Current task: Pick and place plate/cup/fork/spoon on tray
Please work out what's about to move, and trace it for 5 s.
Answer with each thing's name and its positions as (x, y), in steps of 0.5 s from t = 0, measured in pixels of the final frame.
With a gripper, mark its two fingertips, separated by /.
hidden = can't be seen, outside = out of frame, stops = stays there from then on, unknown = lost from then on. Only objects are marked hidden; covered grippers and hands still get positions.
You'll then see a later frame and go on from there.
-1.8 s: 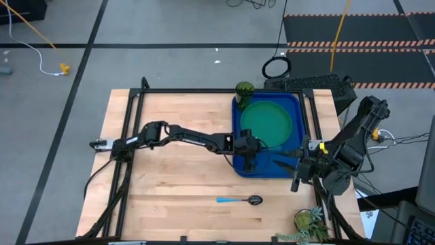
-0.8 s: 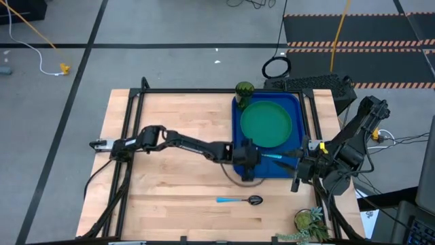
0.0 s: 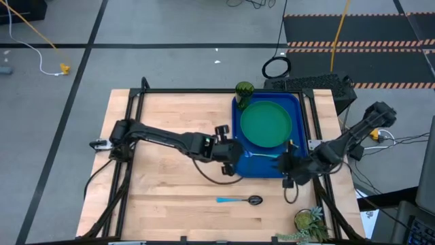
left gripper: (232, 149)/(233, 160) (227, 142)/(230, 151) (226, 140)/(229, 150) (226, 140)/(229, 150) (227, 141)/(229, 150) (227, 142)/(230, 151) (228, 141)/(230, 150) (228, 142)/(230, 151) (229, 147)/(231, 157) (230, 152)/(231, 162) (230, 157)/(231, 168)
right gripper: (272, 160)/(271, 167) (276, 155)/(276, 163) (278, 153)/(279, 161) (279, 154)/(279, 158) (279, 154)/(279, 157) (279, 154)/(279, 157) (280, 154)/(280, 157) (281, 152)/(281, 157) (279, 152)/(279, 157) (277, 151)/(277, 157) (275, 150)/(275, 157)

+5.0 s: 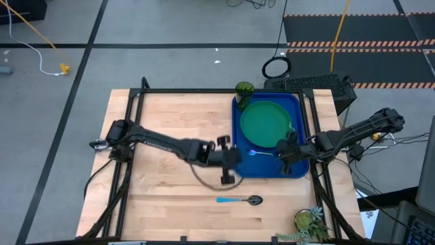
spoon with light blue handle: (240, 200) (240, 200) (240, 200) (240, 200) (240, 198) (239, 185) (244, 170) (256, 163) (262, 165) stops
left gripper: (230, 157)/(231, 168) (233, 177)/(234, 189) (236, 194)/(236, 205) (235, 195)/(235, 204) (235, 197)/(235, 199) (237, 184)/(237, 187) (245, 169)/(245, 171) (258, 161)/(259, 164) (264, 163)/(265, 167) (265, 160)/(267, 171) (261, 161)/(263, 174)
right gripper: (275, 150)/(275, 157) (272, 153)/(273, 157) (270, 154)/(270, 157) (269, 154)/(269, 157) (269, 154)/(269, 157) (267, 150)/(267, 153) (261, 147)/(262, 152) (253, 157)/(256, 166) (252, 164)/(255, 174) (254, 166)/(255, 172) (254, 166)/(254, 168)

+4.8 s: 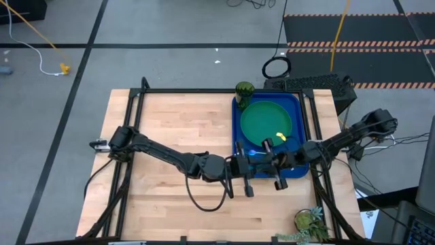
spoon with light blue handle: (262, 165) (257, 165) (254, 163) (255, 160) (256, 156) (257, 157) (257, 165) (254, 186) (252, 196) (251, 194) (252, 189)
left gripper: (265, 159)/(268, 173) (254, 165)/(256, 176) (249, 166)/(251, 175) (253, 158)/(257, 168) (257, 150)/(263, 161) (259, 151)/(263, 158) (258, 163)/(259, 166) (257, 188)/(255, 191) (255, 200)/(253, 203) (255, 198)/(253, 200) (256, 193)/(254, 195)
right gripper: (255, 167)/(256, 170) (252, 163)/(253, 165) (250, 158)/(251, 161) (250, 153)/(250, 156) (250, 148)/(249, 150) (251, 148)/(249, 152) (253, 158)/(252, 165) (255, 175)/(259, 184) (253, 185)/(260, 195) (252, 186)/(259, 195) (254, 185)/(259, 191)

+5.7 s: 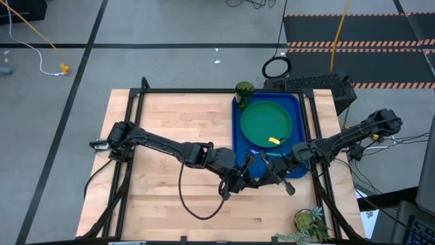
spoon with light blue handle: (253, 182) (253, 171) (253, 161) (252, 157) (251, 154) (256, 146) (255, 155) (257, 157) (260, 160) (262, 162) (262, 163)
left gripper: (258, 186)/(256, 188) (257, 173)/(256, 175) (255, 160)/(255, 163) (251, 158)/(252, 165) (248, 156)/(249, 167) (220, 156)/(224, 167) (211, 159)/(215, 169) stops
right gripper: (256, 184)/(258, 186) (256, 171)/(257, 174) (256, 159)/(256, 162) (258, 157)/(258, 159) (259, 154)/(259, 157) (256, 145)/(256, 148) (260, 154)/(260, 157) (262, 156)/(262, 159) (265, 158)/(265, 161) (267, 161)/(267, 163) (267, 161)/(267, 164)

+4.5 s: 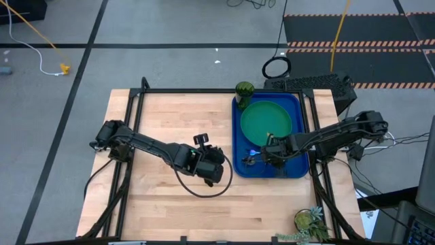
left gripper: (211, 159)/(215, 169) (211, 159)/(215, 169) (212, 159)/(215, 169) (212, 159)/(215, 169) (214, 158)/(216, 166) (214, 154)/(215, 159) (210, 143)/(210, 145) (201, 144)/(201, 146) stops
right gripper: (267, 161)/(267, 163) (267, 161)/(267, 164) (267, 161)/(267, 165) (267, 160)/(267, 166) (271, 152)/(272, 158) (274, 145)/(275, 151) (272, 144)/(272, 147) (271, 146)/(272, 149) (270, 148)/(271, 150) stops

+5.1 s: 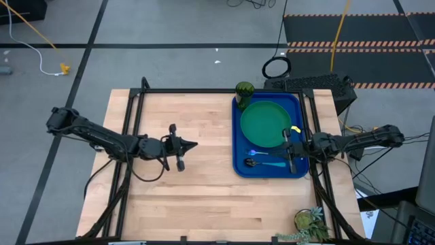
left gripper: (198, 143)/(198, 145) (197, 144)/(197, 146) (190, 143)/(190, 145) (180, 143)/(180, 145) (177, 145)/(177, 147) (173, 145)/(173, 147) stops

